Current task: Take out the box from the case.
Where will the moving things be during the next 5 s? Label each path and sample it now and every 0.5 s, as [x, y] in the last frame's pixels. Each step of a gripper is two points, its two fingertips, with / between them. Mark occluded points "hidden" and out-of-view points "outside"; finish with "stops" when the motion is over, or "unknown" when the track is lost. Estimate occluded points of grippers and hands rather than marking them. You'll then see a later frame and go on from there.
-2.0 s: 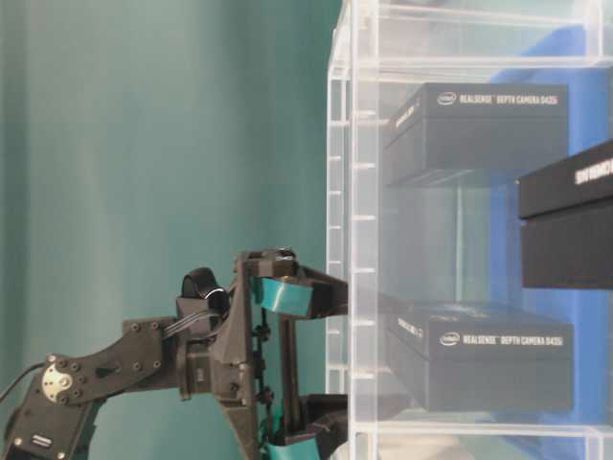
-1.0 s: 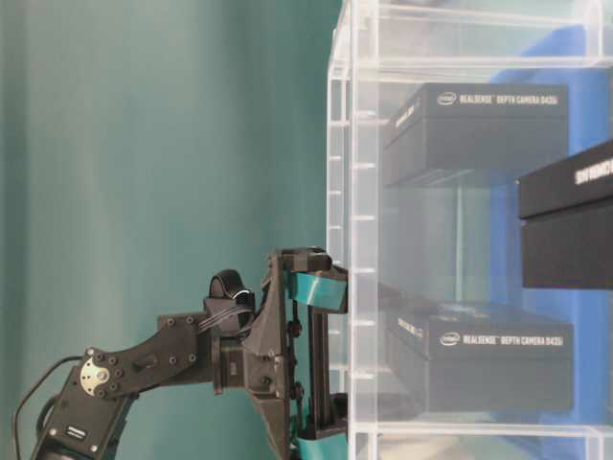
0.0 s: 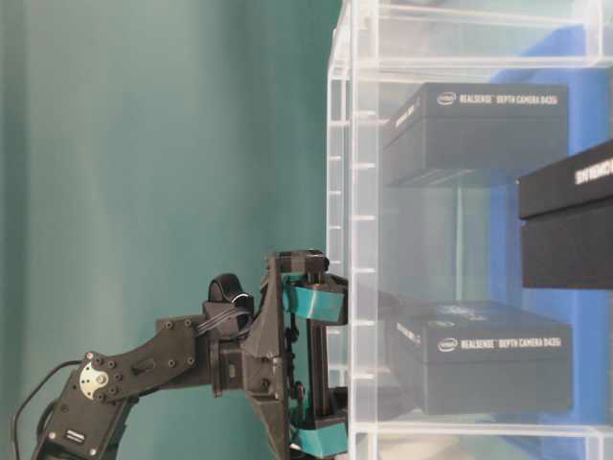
black RealSense camera box: [477, 357] [421, 360] [308, 362] [191, 377] [179, 379] [179, 379] [179, 379] [178, 382] [171, 400] [165, 418] [149, 458]
robot's left gripper: [436, 382]/[434, 315] [383, 390]/[382, 322] [263, 388]/[257, 319] [165, 407]/[156, 336] [152, 408]/[144, 338] [152, 408]/[144, 338] [153, 408]/[144, 338] [152, 408]/[144, 338] [150, 411]/[142, 340] [133, 453]/[123, 364] outside/[69, 425]

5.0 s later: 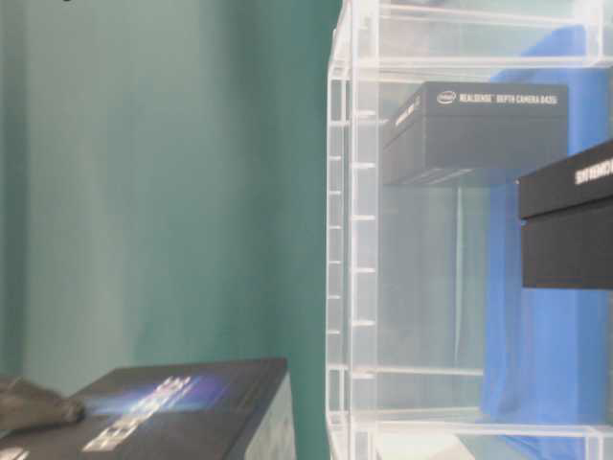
black RealSense camera box: [148, 458] [163, 458] [217, 458] [462, 458] [576, 458] [602, 456] [608, 453] stops
robot's left gripper: outside/[70, 422] outside outside outside outside outside outside/[601, 457] outside outside outside outside

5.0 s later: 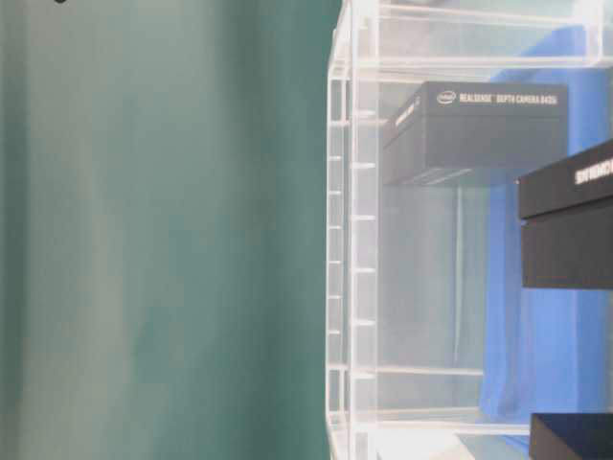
robot's right gripper: outside outside outside [278, 33]/outside [283, 165]/[302, 65] [291, 204]/[309, 102] [291, 203]/[309, 101] [292, 202]/[310, 100] [292, 202]/[310, 100] [321, 202]/[333, 100] [355, 193]/[368, 90]

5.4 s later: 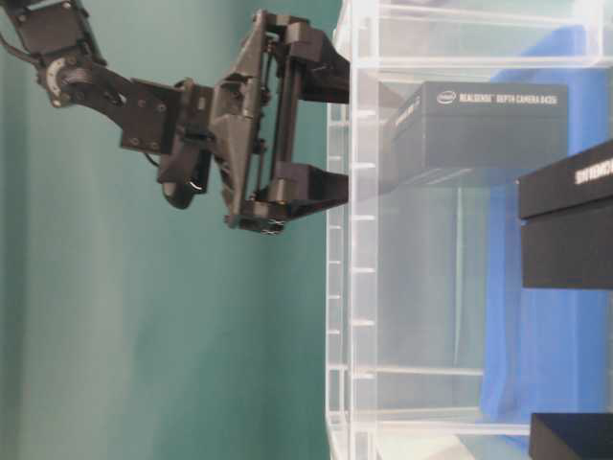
black RealSense camera box: [476, 135] [476, 135] [476, 134] [472, 131] [418, 117] [315, 102] [241, 102] [213, 102] [208, 103] stops
robot's right gripper: [378, 201]/[391, 101] [411, 204]/[420, 103] [415, 195]/[422, 113] [416, 182]/[421, 107] [360, 166]/[363, 90] [255, 156]/[258, 78] [174, 158]/[180, 77] [158, 156]/[164, 75] stops

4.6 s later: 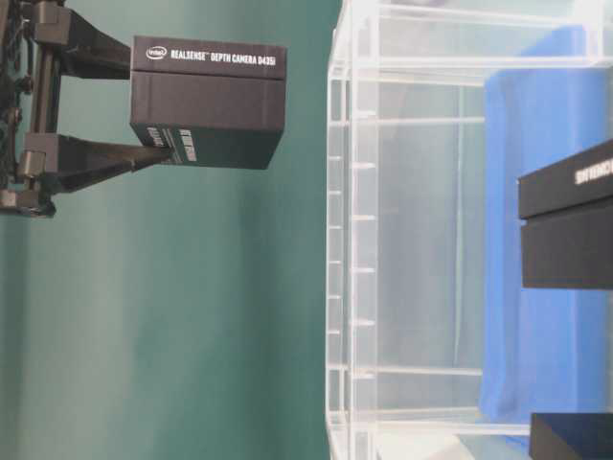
black RealSense camera box: [208, 103] [208, 102] [199, 79] [169, 29] [180, 8] [278, 0] [487, 0] [578, 4] [597, 6] [607, 7] [608, 13]
robot's right gripper: [157, 155]/[163, 75] [158, 155]/[163, 75] [146, 144]/[148, 56] [100, 102]/outside [63, 51]/outside [184, 60]/outside [427, 45]/outside [562, 31]/outside [573, 25]/outside [561, 53]/outside [503, 33]/outside

